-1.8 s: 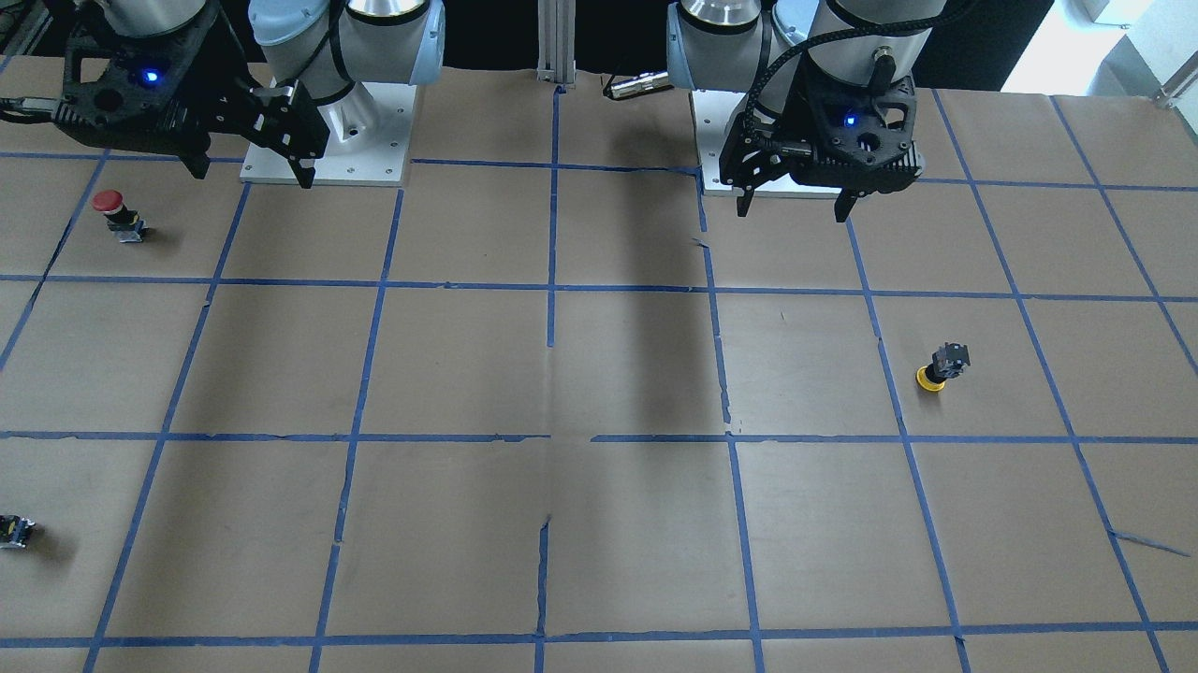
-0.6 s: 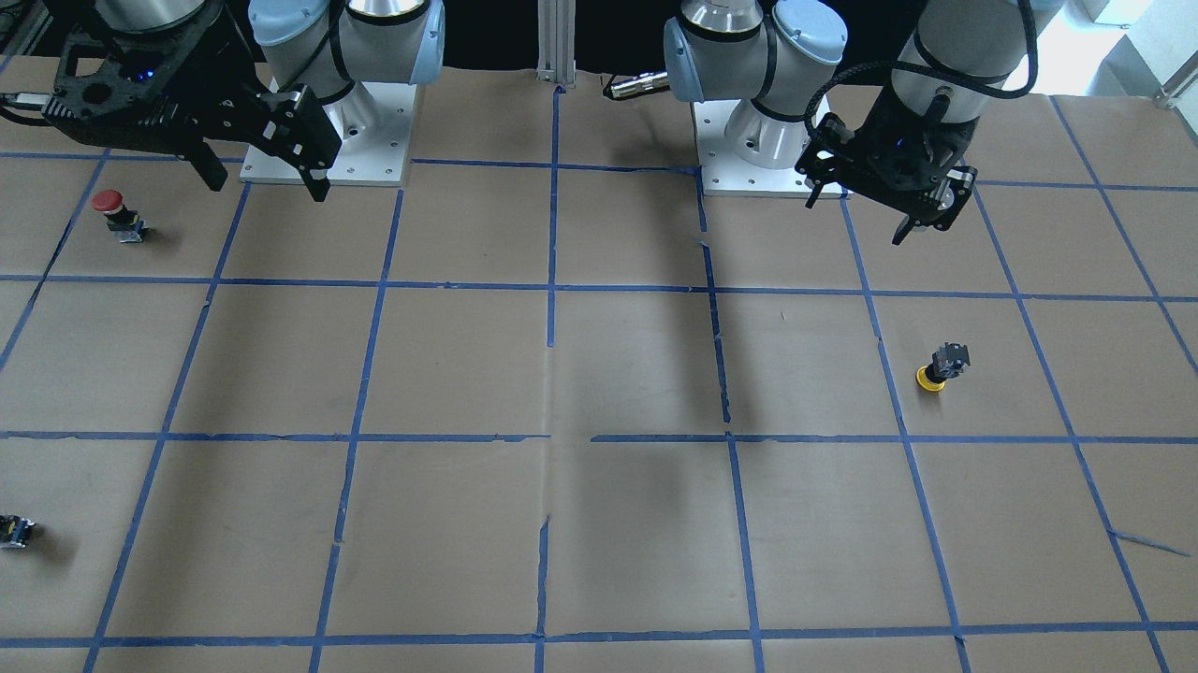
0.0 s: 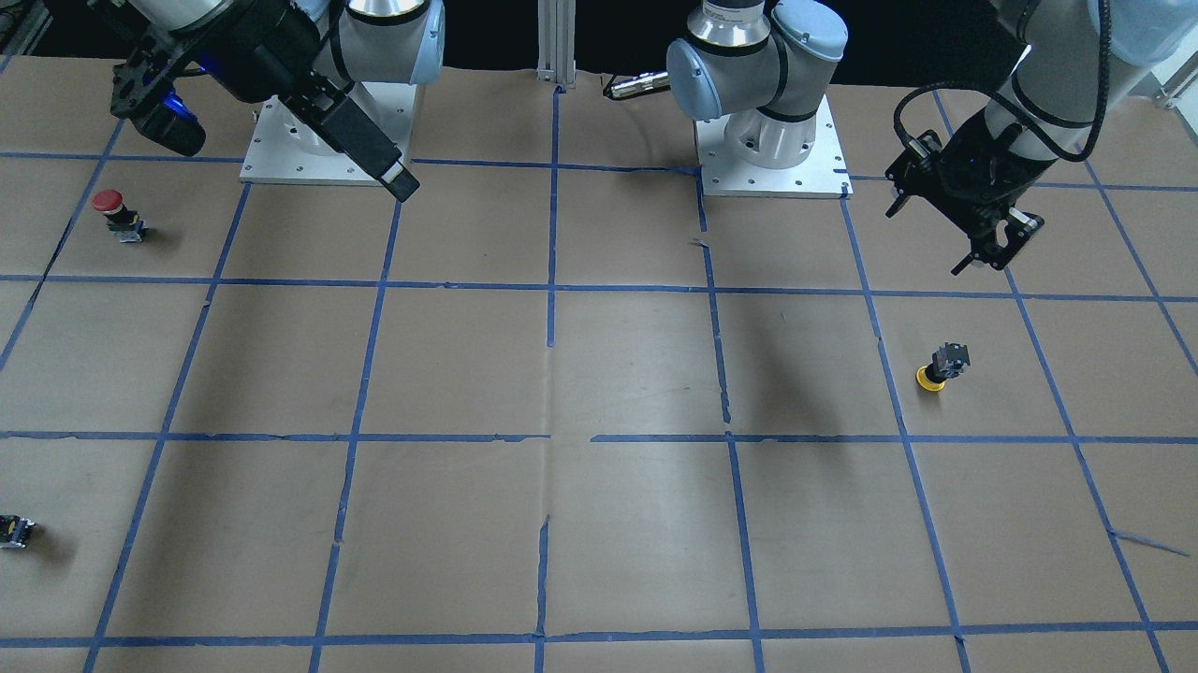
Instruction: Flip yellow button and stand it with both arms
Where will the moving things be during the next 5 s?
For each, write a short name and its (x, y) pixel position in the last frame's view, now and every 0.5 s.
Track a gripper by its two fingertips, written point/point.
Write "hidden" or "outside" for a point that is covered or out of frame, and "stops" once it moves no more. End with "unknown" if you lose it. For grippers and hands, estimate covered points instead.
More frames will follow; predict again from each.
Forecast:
yellow push button: (943, 366) (943, 366) (943, 366) (943, 366) (943, 366) (943, 366) (943, 366) (933, 365) (900, 360) (866, 354) (795, 335)
robot's left gripper: (951, 269)/(893, 217) (958, 328)/(922, 272) (948, 377)/(934, 320) (952, 386)/(946, 329) (955, 387)/(950, 333) (951, 388)/(947, 334) (952, 384)/(948, 332) (952, 380)/(948, 338) (951, 374)/(949, 348) (891, 361)/(888, 336) (790, 349)/(790, 324)
robot's right gripper: (407, 191)/(363, 153) (438, 190)/(412, 140) (443, 197)/(418, 145) (442, 198)/(417, 146) (443, 200)/(418, 147) (442, 200)/(418, 148) (444, 198)/(419, 146) (445, 201)/(421, 149) (442, 209)/(420, 155) (439, 214)/(419, 160) (435, 216)/(422, 163)

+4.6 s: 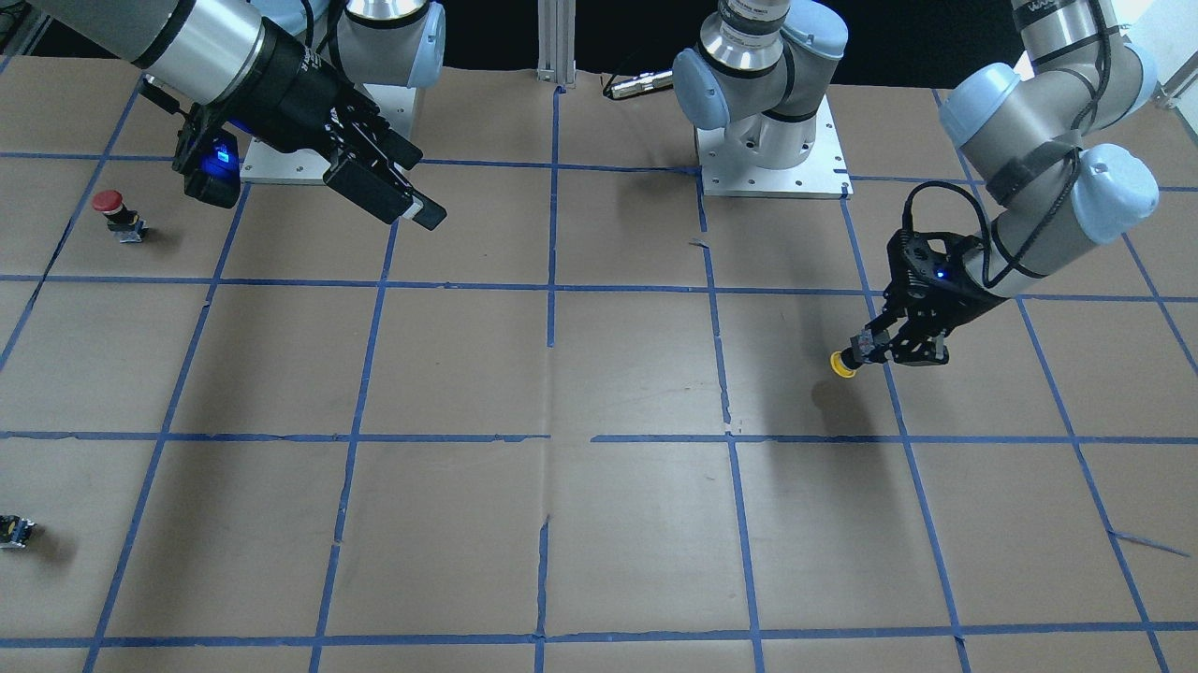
yellow push button: (859, 353) (777, 330) (696, 306) (622, 277) (579, 226) (536, 175) (527, 166) (520, 160) stops
robot's left gripper: (874, 358)/(870, 332) (766, 346)/(766, 320) (685, 324)/(685, 298) (642, 280)/(641, 253) (585, 209)/(585, 181) (560, 178)/(560, 148) (546, 168)/(546, 139) stops
robot's right gripper: (439, 216)/(419, 161) (427, 218)/(417, 164) (417, 225)/(412, 168) (453, 237)/(447, 177) (493, 232)/(482, 173) (500, 225)/(493, 163) (511, 220)/(502, 156) (516, 211)/(508, 153) (516, 205)/(509, 151) (516, 200)/(510, 156) (518, 193)/(514, 165)

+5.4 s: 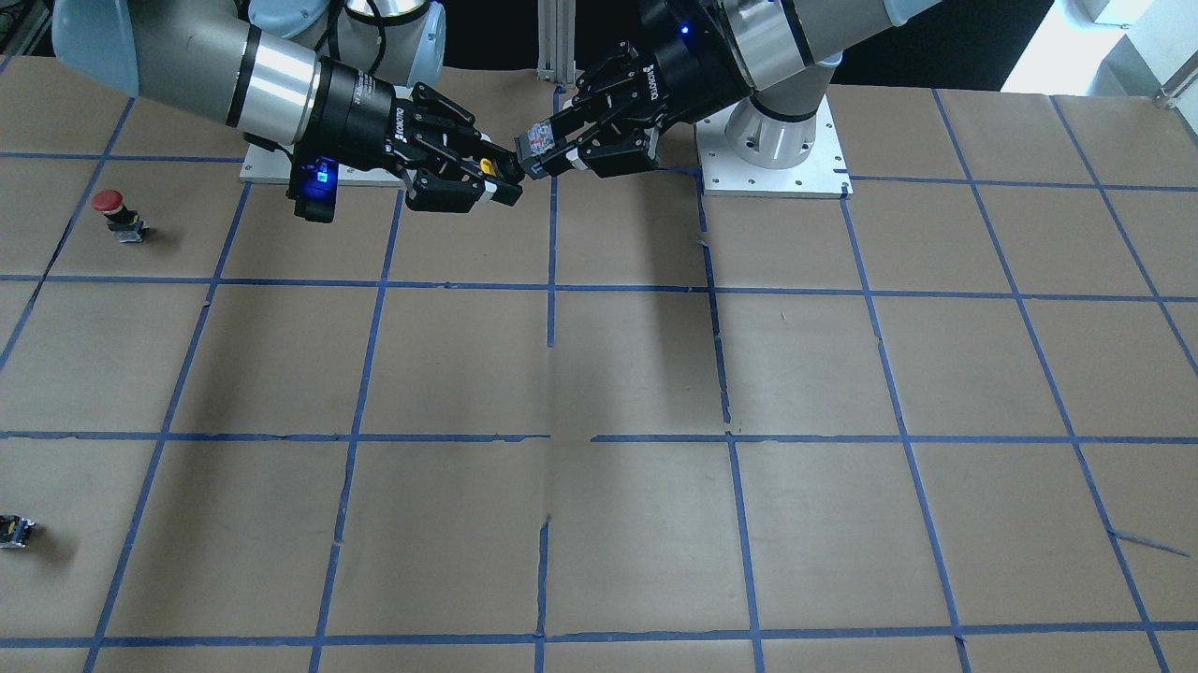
yellow push button: (518, 155) (521, 156) (494, 171) (448, 193) (396, 217) (282, 254) (168, 292) (76, 323) (45, 341) (44, 353) (43, 366)
robot's left gripper: (544, 164)/(542, 135) (544, 166)/(542, 136) (551, 179)/(547, 122) (553, 179)/(547, 120) (565, 185)/(556, 124) (608, 190)/(587, 129) (711, 172)/(660, 115) (827, 190)/(742, 159) (845, 218)/(752, 204) (836, 234)/(747, 227) (845, 241)/(753, 238)
robot's right gripper: (518, 193)/(514, 165) (517, 193)/(513, 165) (516, 194)/(512, 165) (482, 214)/(480, 187) (381, 248)/(372, 228) (257, 267)/(232, 256) (145, 312)/(112, 302) (85, 339)/(50, 328) (41, 365)/(8, 352) (37, 373)/(7, 357) (51, 378)/(24, 362)

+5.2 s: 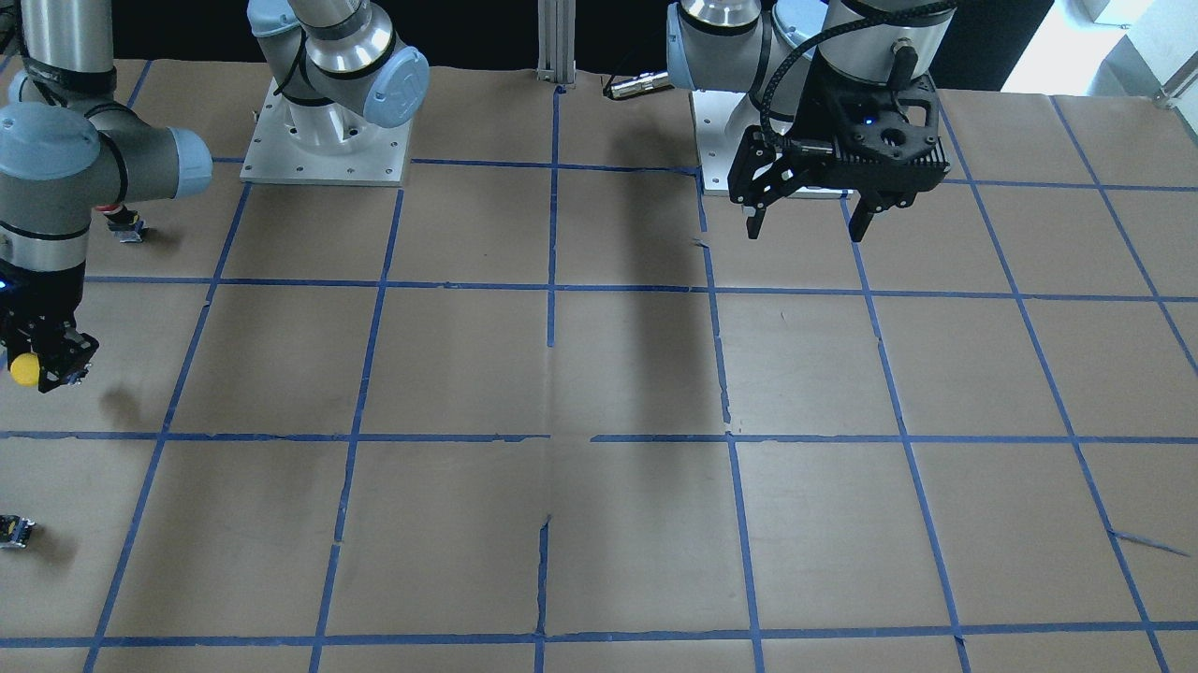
robot's left gripper: (847, 238)/(755, 235) (841, 228)/(748, 224) (842, 224)/(750, 220) (844, 223)/(750, 220) (845, 224)/(751, 221) (846, 227)/(752, 224) (846, 227)/(752, 223) (847, 223)/(753, 220) (845, 221)/(751, 218) stops
robot's right gripper: (46, 386)/(20, 369) (41, 384)/(16, 364) (36, 378)/(14, 357) (47, 386)/(27, 365) (50, 380)/(30, 359) (72, 383)/(30, 338) (72, 366)/(27, 319) (54, 347)/(1, 300) (26, 332)/outside (44, 305)/outside (153, 254)/(56, 232)

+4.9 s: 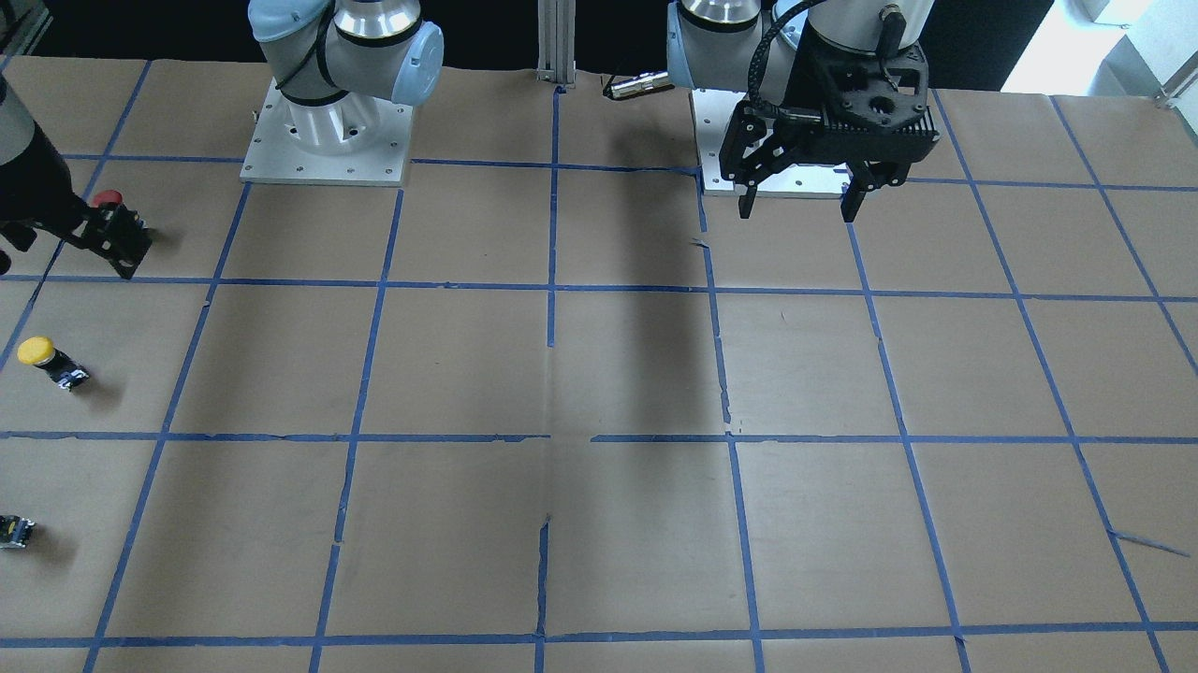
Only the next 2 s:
robot's right gripper: (128, 271)/(34, 245) (271, 202)/(168, 196) (332, 175)/(237, 169) (305, 202)/(219, 192) (297, 196)/(211, 180)

